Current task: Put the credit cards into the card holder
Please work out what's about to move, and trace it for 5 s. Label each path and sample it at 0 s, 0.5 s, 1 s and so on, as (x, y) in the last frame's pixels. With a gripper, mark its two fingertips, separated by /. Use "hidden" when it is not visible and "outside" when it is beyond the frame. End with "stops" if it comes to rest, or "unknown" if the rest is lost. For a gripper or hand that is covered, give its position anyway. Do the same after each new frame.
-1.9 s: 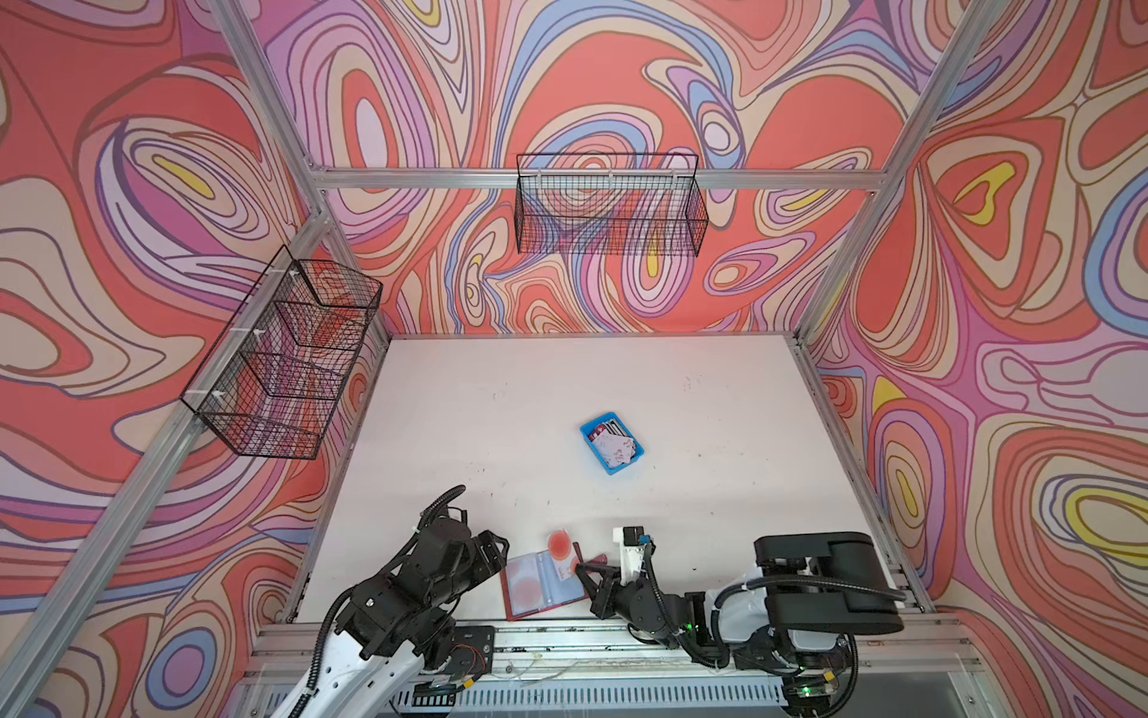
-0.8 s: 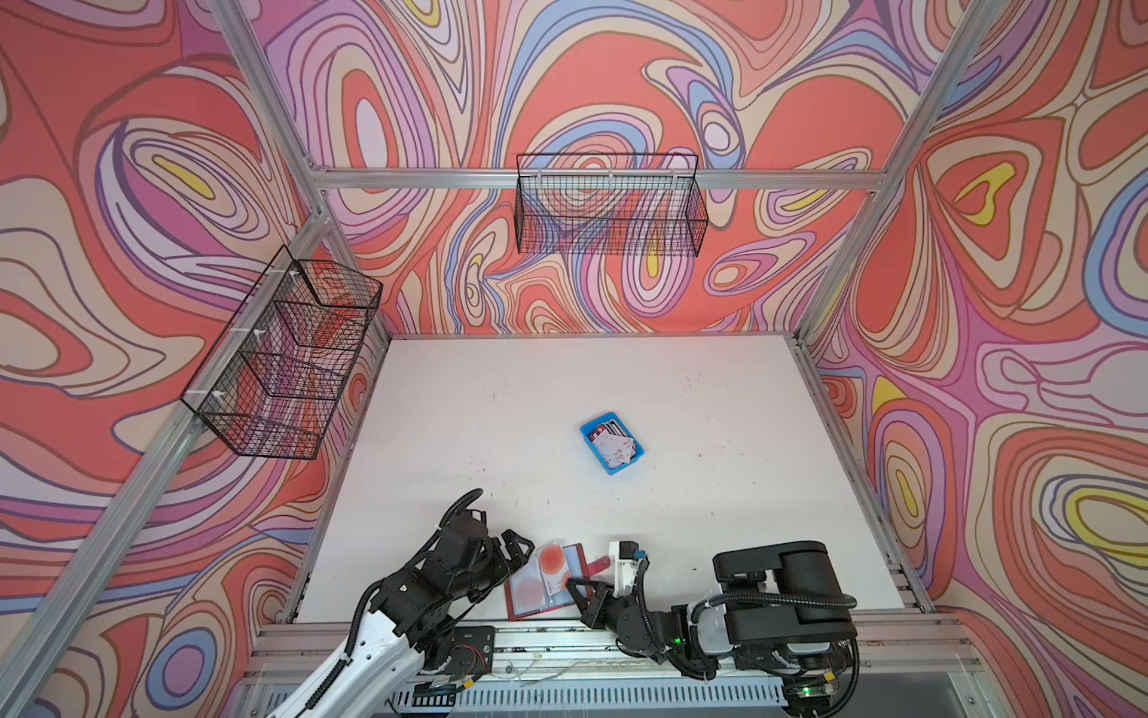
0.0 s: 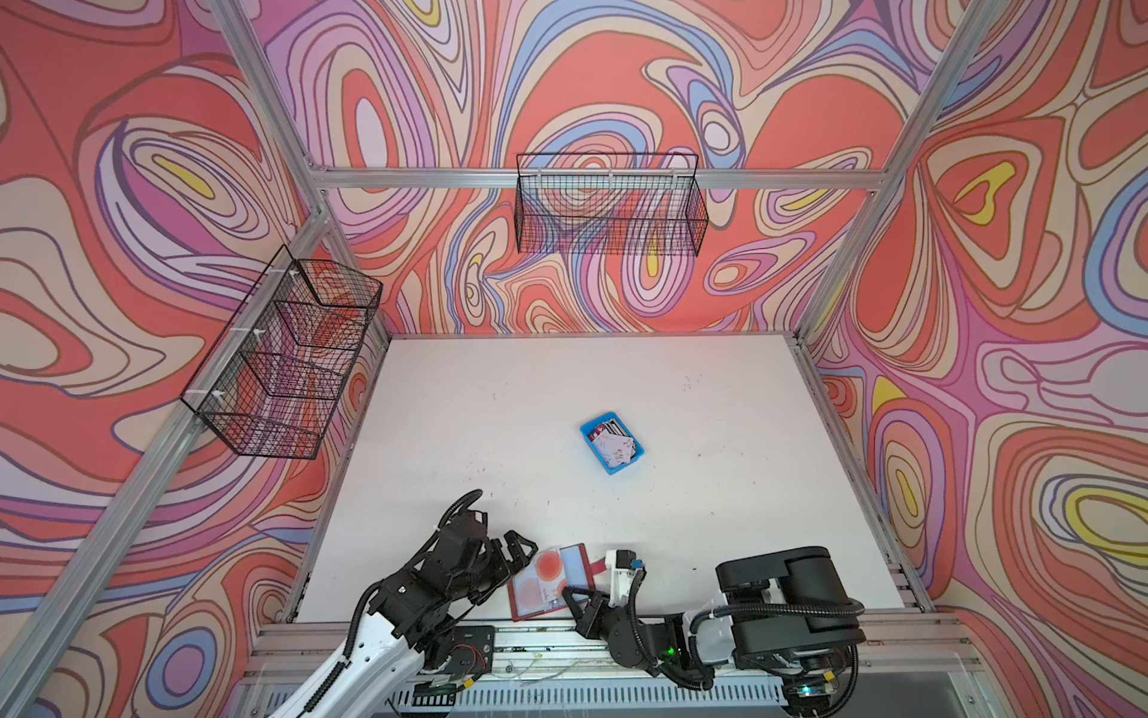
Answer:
robot's left gripper: (506, 574)/(536, 548) (506, 574)/(536, 548) (486, 569)/(522, 544) (498, 584)/(531, 560) (510, 581)/(540, 557) (503, 580)/(535, 556) (498, 579)/(533, 556) (488, 569)/(526, 547) (477, 562)/(517, 539) stops
robot's right gripper: (565, 591)/(565, 591) (560, 598)/(560, 598) (563, 587)/(578, 589) (553, 581)/(569, 582) (538, 588)/(550, 588) (544, 585)/(555, 585) (562, 541)/(573, 542) (530, 597)/(540, 593) (546, 631)/(554, 626) (550, 626)/(558, 621) (554, 576)/(561, 573)

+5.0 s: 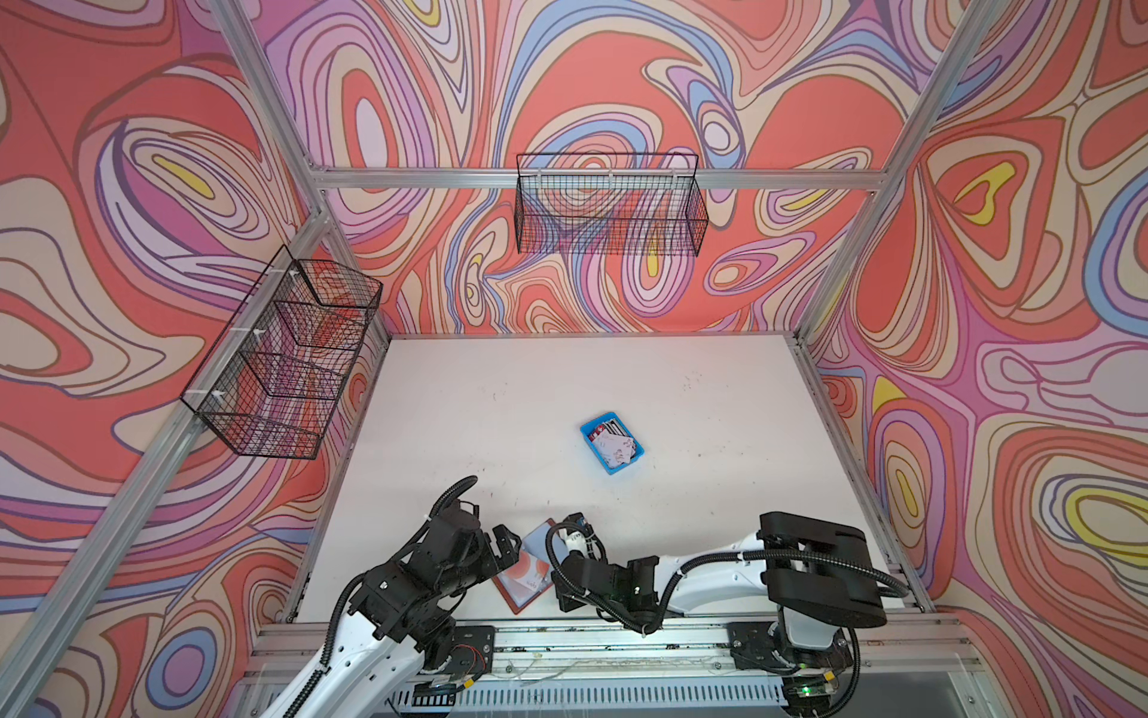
robot's left gripper: (481, 563)/(519, 541) (479, 584)/(507, 545) (492, 597)/(520, 555) (504, 585)/(531, 546) (504, 582)/(531, 544) (503, 581)/(530, 544) (500, 580)/(528, 543) (490, 557)/(526, 529) (479, 554)/(513, 538) (484, 559)/(516, 544) (487, 558)/(518, 544)
robot's right gripper: (553, 575)/(560, 573) (545, 553)/(555, 550) (532, 557)/(543, 553) (528, 566)/(536, 564) (536, 549)/(544, 546) (541, 559)/(549, 557) (525, 578)/(533, 575) (540, 552)/(556, 547) (593, 505)/(605, 503) (593, 512)/(601, 511) (593, 528)/(599, 526)

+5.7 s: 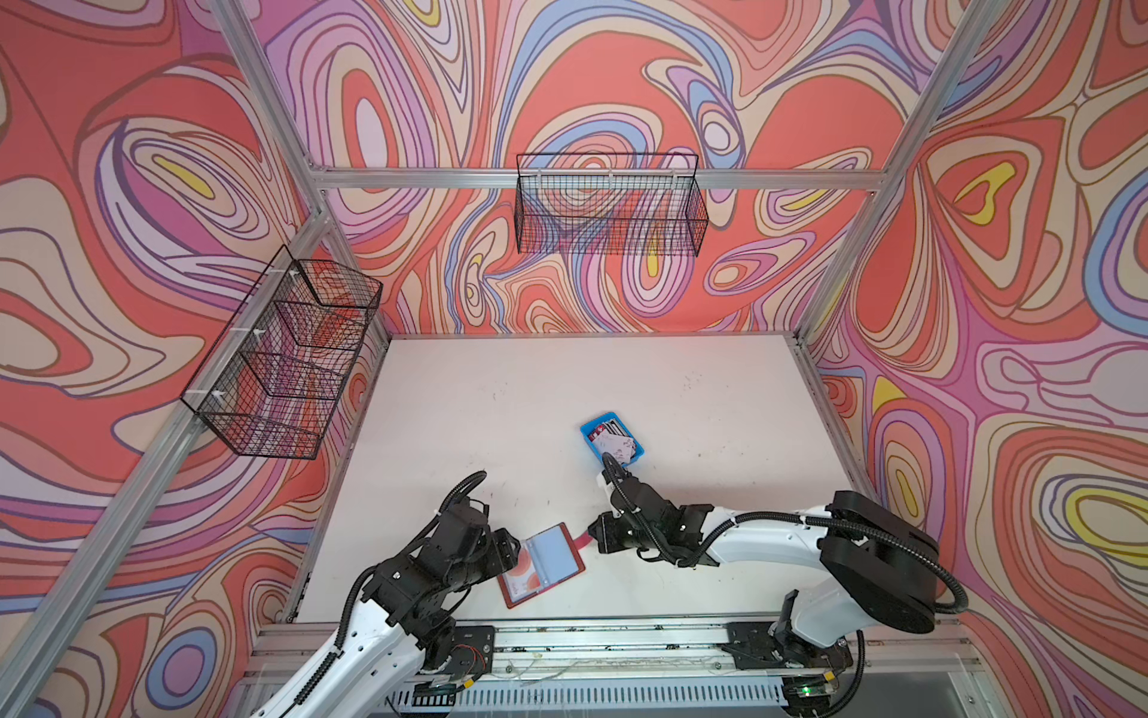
robot's left gripper: (488, 559)/(519, 545) (484, 566)/(519, 545) (494, 572)/(528, 549) (511, 561)/(542, 540) (516, 553)/(548, 533) (526, 547)/(556, 529) (502, 541)/(538, 524) (509, 555)/(544, 538) (516, 560)/(550, 542) (532, 550)/(563, 534) (544, 542)/(572, 527)
robot's right gripper: (589, 530)/(589, 530) (589, 533)/(589, 533) (585, 534)/(585, 534) (580, 536)/(580, 536) (567, 553)/(567, 553) (552, 561)/(552, 561) (566, 531)/(582, 528) (582, 551)/(607, 546) (571, 554)/(591, 551) (560, 555)/(577, 553) (551, 555)/(566, 553)

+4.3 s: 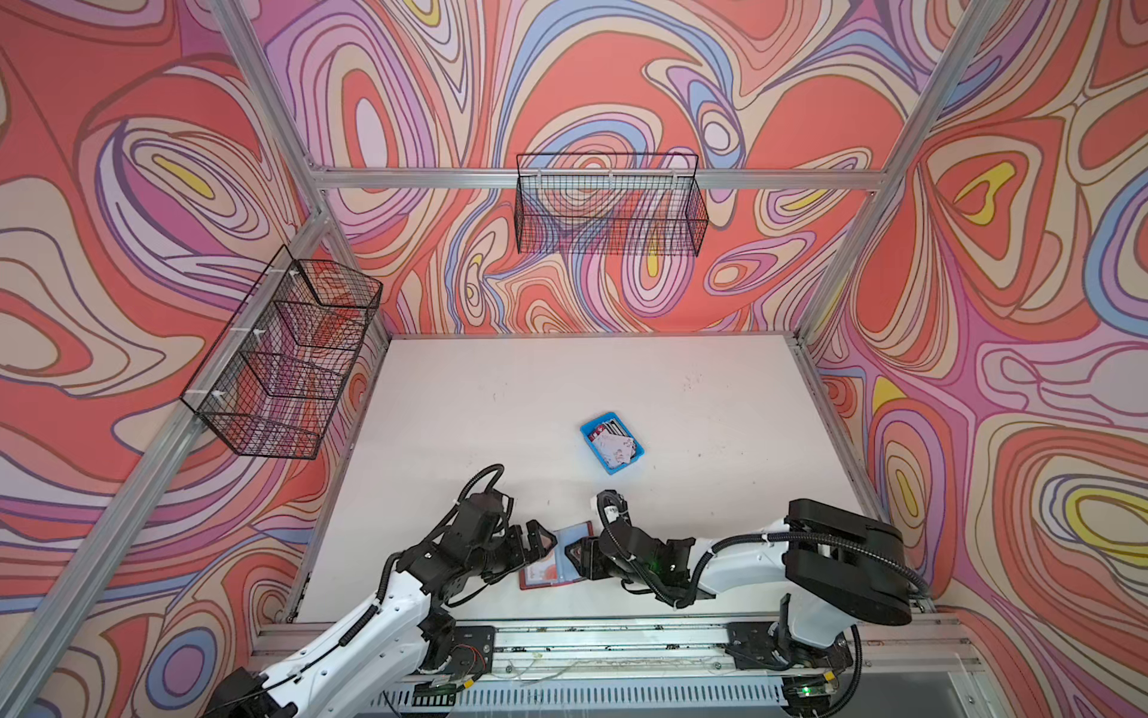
robot's left gripper: (523, 559)/(556, 541) (541, 544)/(570, 528) (551, 539)/(579, 526) (553, 538)/(582, 526) (558, 542)/(588, 531) (553, 555)/(584, 545) (553, 556)/(585, 546) (555, 540)/(586, 531) (518, 528)/(548, 518) (513, 556)/(531, 550) (529, 561)/(542, 557)

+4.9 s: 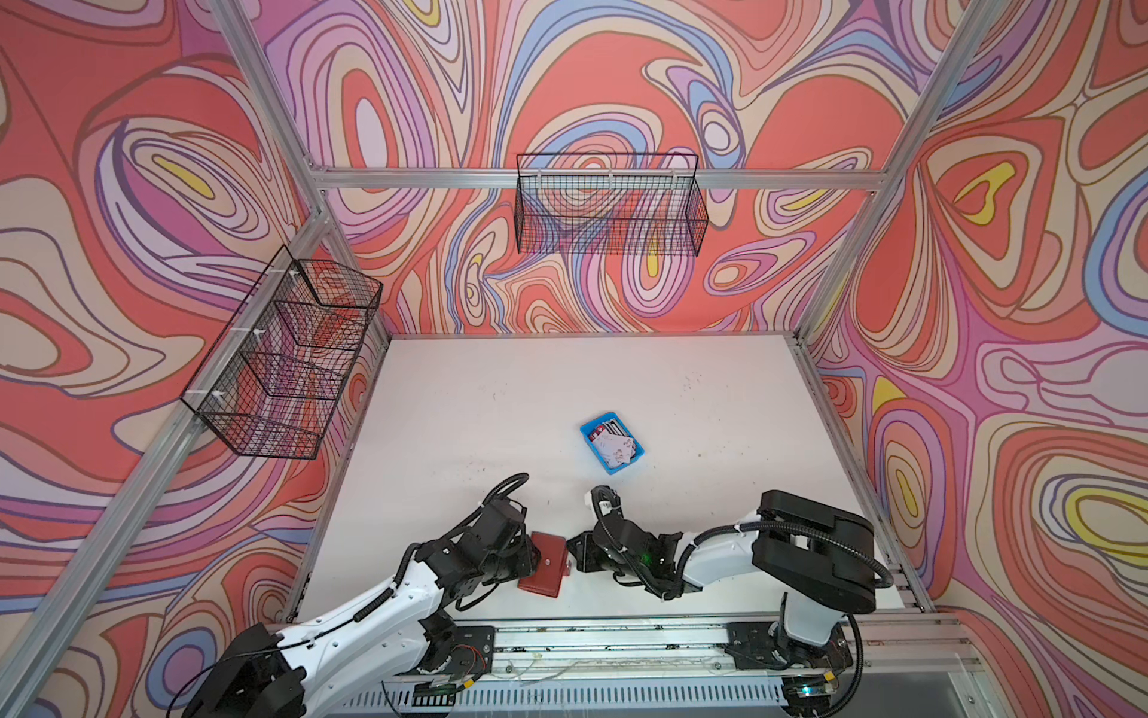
robot's right gripper: (567, 546)/(568, 546) (564, 536)/(570, 536) (574, 524)/(585, 522) (572, 552)/(580, 550) (577, 551)/(578, 551) (577, 551)/(578, 551) (576, 549)/(576, 549) (574, 552)/(574, 552) (566, 553)/(566, 553) (561, 553)/(561, 553) (551, 562)/(551, 562)

